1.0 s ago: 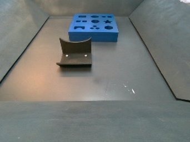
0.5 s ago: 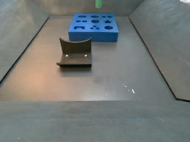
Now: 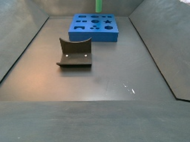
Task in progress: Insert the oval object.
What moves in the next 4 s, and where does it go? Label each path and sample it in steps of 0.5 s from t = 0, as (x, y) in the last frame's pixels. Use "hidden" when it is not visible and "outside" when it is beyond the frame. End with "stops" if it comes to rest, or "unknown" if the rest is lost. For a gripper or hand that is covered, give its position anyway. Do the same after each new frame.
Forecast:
green oval peg: (99, 6) (99, 7) (100, 8) (98, 8) (96, 8) (96, 8) (95, 8) (94, 9) (97, 9)

